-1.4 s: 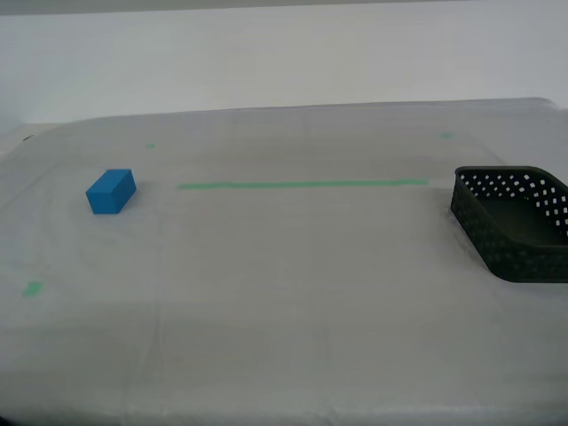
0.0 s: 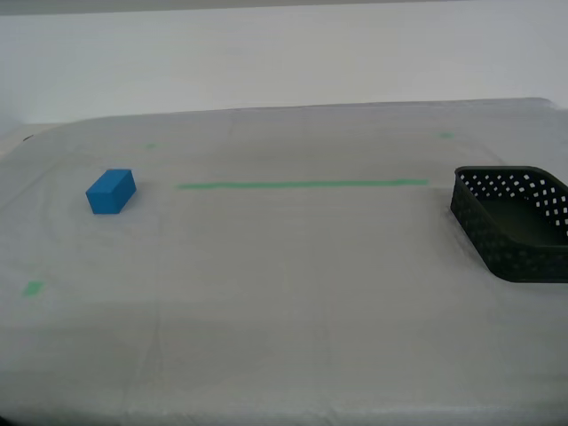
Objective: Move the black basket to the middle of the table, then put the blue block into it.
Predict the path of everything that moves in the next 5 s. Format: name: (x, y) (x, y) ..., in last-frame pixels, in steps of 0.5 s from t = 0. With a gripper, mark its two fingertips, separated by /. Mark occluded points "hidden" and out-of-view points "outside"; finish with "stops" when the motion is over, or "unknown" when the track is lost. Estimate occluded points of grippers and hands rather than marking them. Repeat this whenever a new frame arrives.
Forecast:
right gripper: outside outside outside (556, 175)/(566, 177) (542, 199)/(566, 201) (529, 221)/(566, 224) (524, 223)/(566, 226) (528, 223)/(566, 226) (539, 224)/(563, 225) (547, 223)/(555, 224) (549, 217)/(554, 218)

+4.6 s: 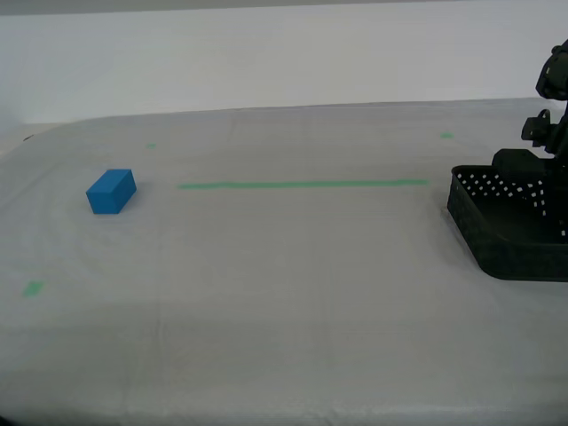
black perforated basket: (519, 223) (517, 216) (517, 196) (504, 162) (471, 126) (438, 90) (382, 99) (325, 111) (304, 141) (299, 150) (300, 162)
right gripper: (548, 223)/(554, 224) (550, 214)/(555, 215) (554, 191)/(560, 192) (542, 156)/(548, 157) (508, 123)/(513, 124) (473, 90)/(479, 91) (413, 96)/(418, 97) (361, 104)/(366, 105) (341, 138)/(345, 139) (336, 149)/(340, 150) (337, 158)/(342, 158)

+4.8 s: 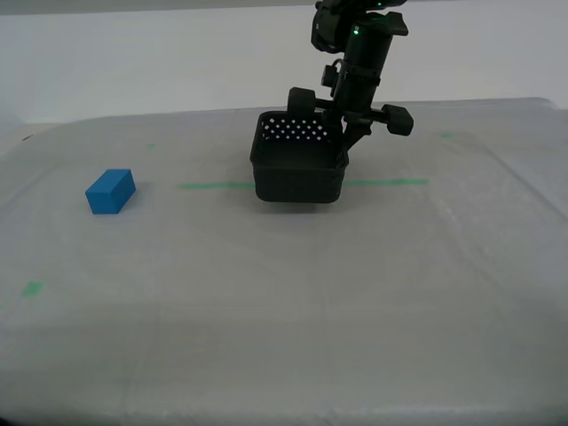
black perforated basket: (299, 157) (301, 171) (301, 176) stops
right gripper: (336, 156)/(341, 157) (338, 160)/(344, 161) (332, 160)/(350, 165) (323, 159)/(360, 165) (317, 151)/(365, 156) (324, 136)/(376, 137) (345, 111)/(398, 109) (401, 101)/(461, 101) (439, 108)/(500, 109) (475, 115)/(539, 117) (498, 120)/(563, 121)

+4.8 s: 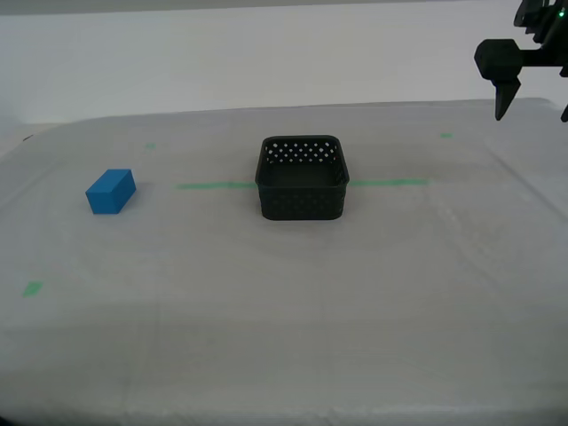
left gripper: outside outside outside outside outside outside (39, 33)/(44, 32) (47, 45)/(52, 43) (59, 63)/(65, 62) (60, 74)/(67, 72) (54, 74)/(70, 73)

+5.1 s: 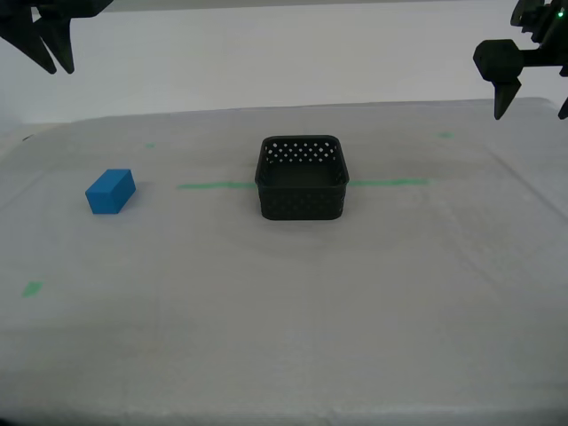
left gripper: (53, 74)/(71, 73) (45, 79)/(82, 78) (36, 84)/(93, 83) (46, 115)/(105, 113) (63, 154)/(118, 152) (82, 182)/(132, 179) (89, 191)/(137, 189) (90, 192)/(137, 189) (91, 193)/(138, 191) (91, 194)/(138, 194) (94, 197)/(135, 197)

